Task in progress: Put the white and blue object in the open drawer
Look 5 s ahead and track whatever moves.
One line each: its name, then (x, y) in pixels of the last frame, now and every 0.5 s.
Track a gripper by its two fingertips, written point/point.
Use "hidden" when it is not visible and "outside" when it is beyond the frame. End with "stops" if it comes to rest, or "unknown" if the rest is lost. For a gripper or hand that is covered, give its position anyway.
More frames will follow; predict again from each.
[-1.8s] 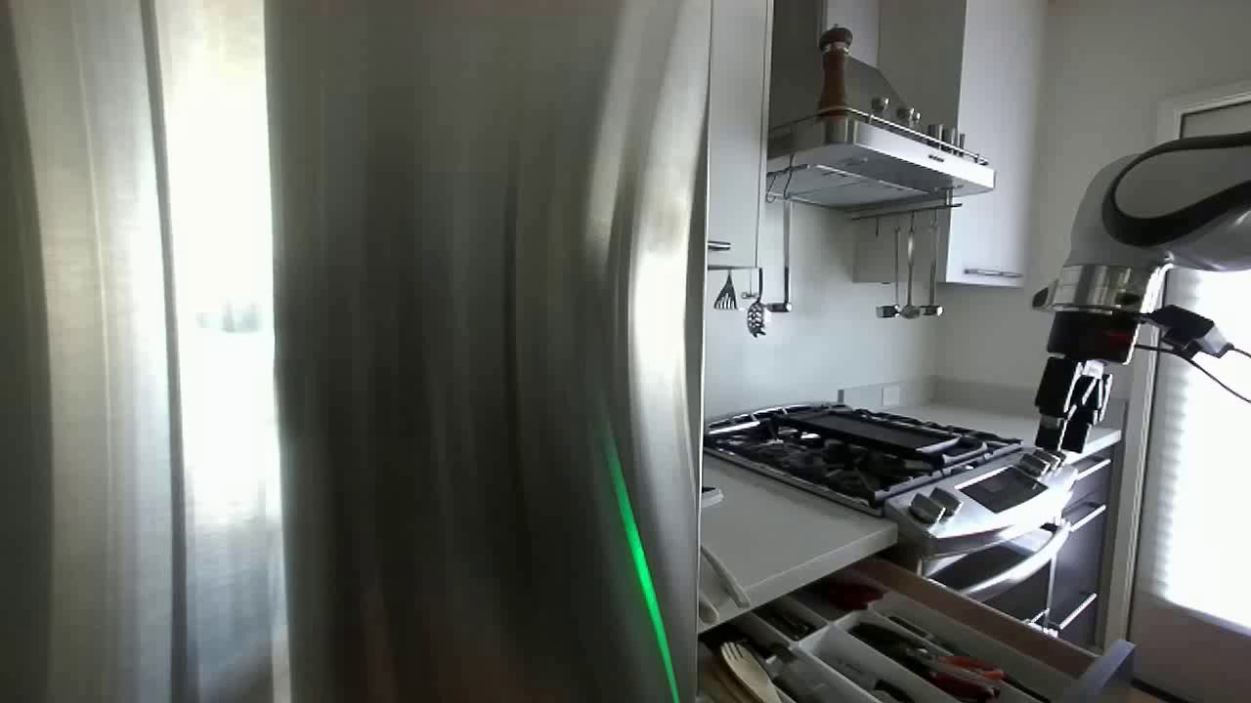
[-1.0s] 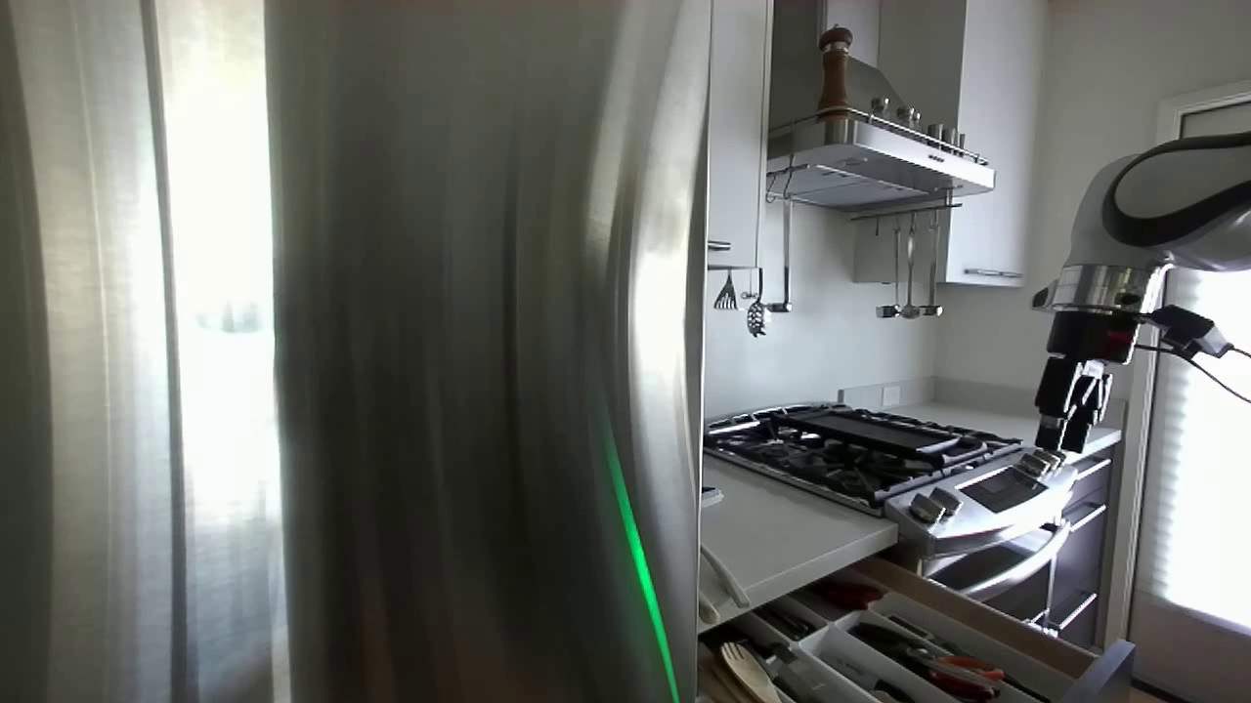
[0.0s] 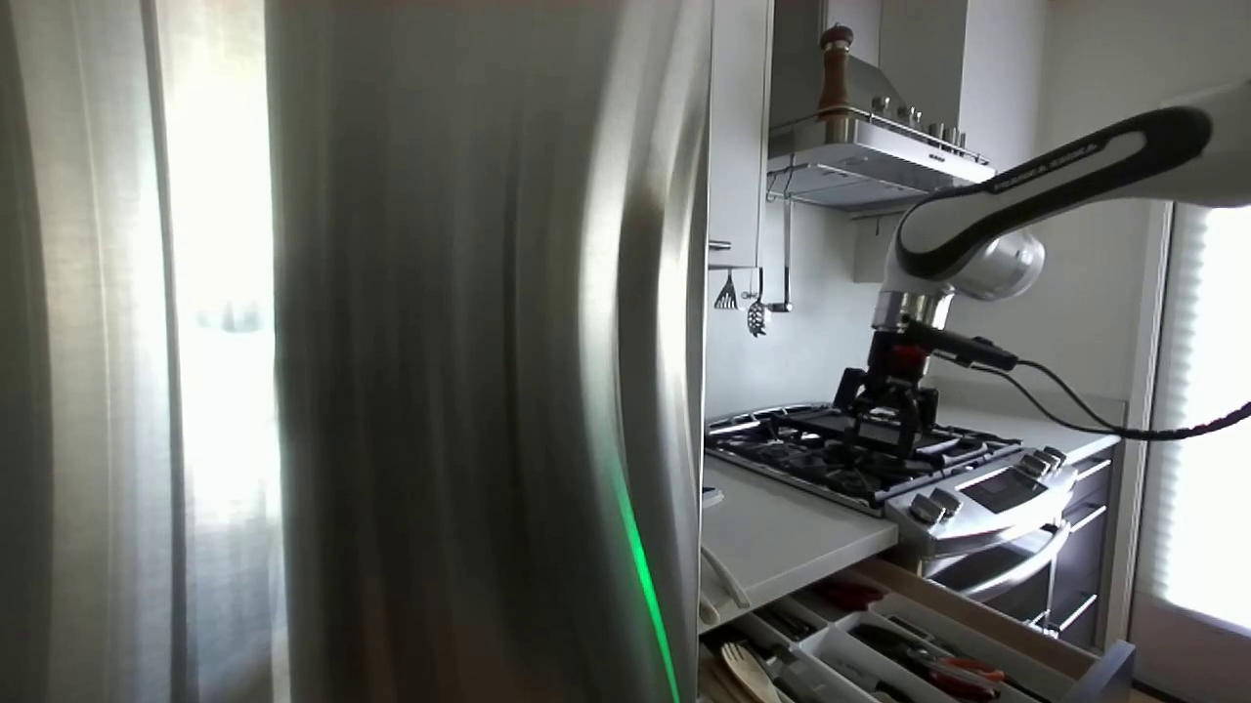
gripper: (903, 457)/(853, 448) (832, 466)/(781, 448) (817, 474)/(767, 455) (816, 475)/(766, 457) (772, 496)/(726, 480) (754, 503)/(714, 487) (736, 503)/(698, 486) (726, 505)/(687, 490) (735, 508)/(694, 500) (750, 509)/(708, 504) (760, 504)/(725, 500)

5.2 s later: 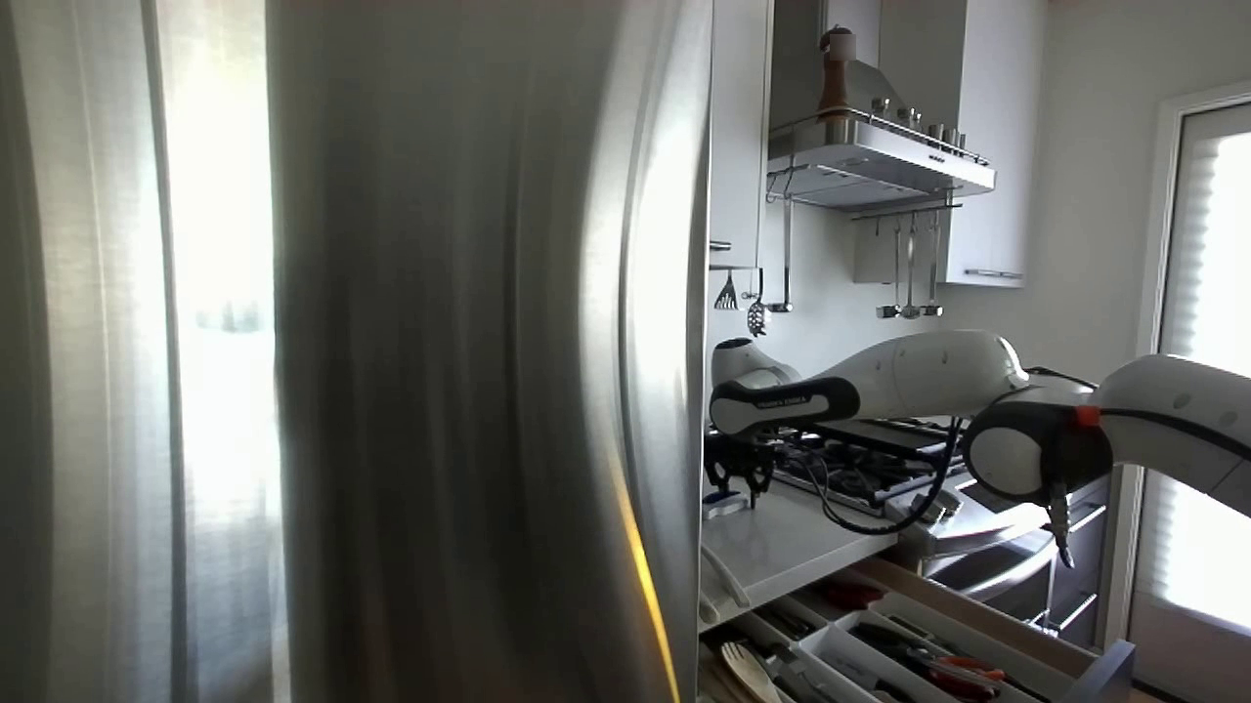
white and blue tool: (719, 508) (719, 510) (717, 486) (714, 442) (743, 427) (779, 433) (846, 475) (925, 529) (925, 533) (919, 544) (910, 570)
gripper: (754, 505)/(729, 502) (747, 505)/(731, 503) (739, 487)/(724, 484) (732, 448)/(716, 444) (755, 434)/(739, 430) (796, 439)/(777, 437) (878, 474)/(855, 475) (976, 530)/(949, 531) (968, 524)/(941, 526) (972, 541)/(949, 542) (964, 568)/(948, 567)

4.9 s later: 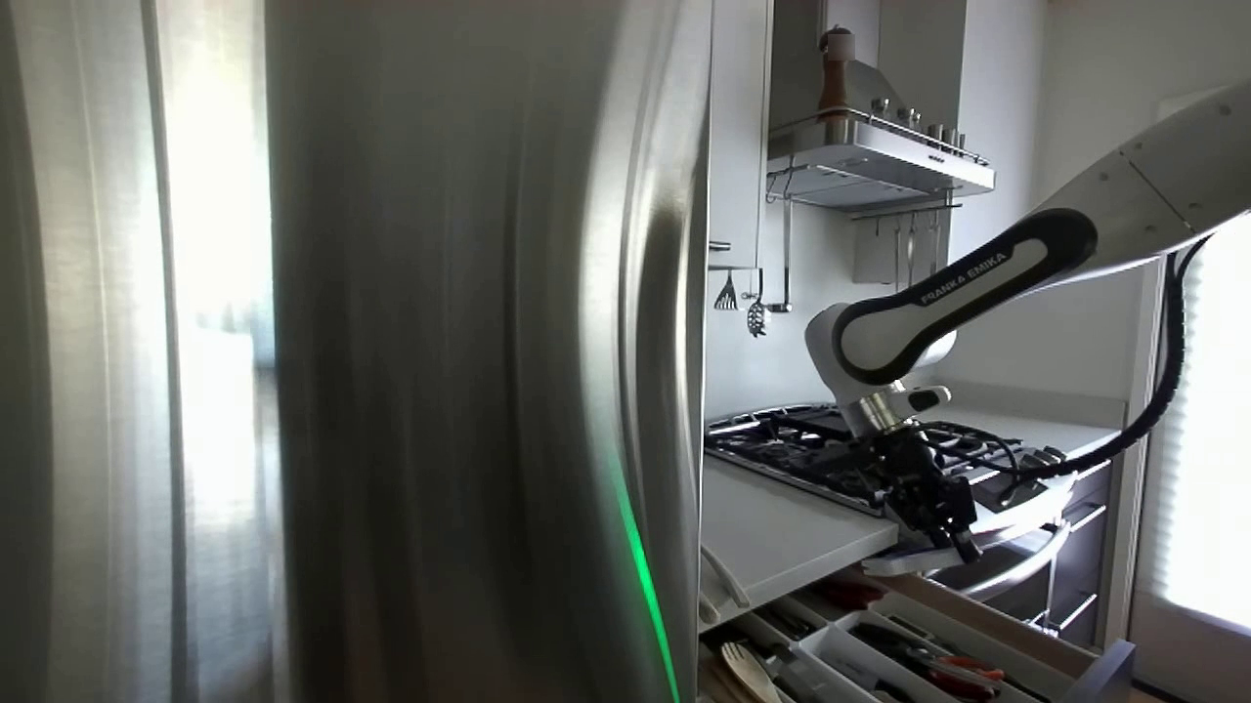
white and blue tool: (913, 560) (904, 597) (905, 629) (904, 630) (911, 648) (901, 661) (883, 670) (881, 679) stops
gripper: (971, 559)/(952, 559) (954, 600)/(945, 597) (944, 640)/(944, 634) (941, 639)/(941, 634) (941, 664)/(944, 657) (929, 682)/(935, 675) (904, 695)/(913, 688) outside/(913, 701) (898, 691)/(919, 673) (885, 612)/(903, 595) (889, 519)/(903, 509)

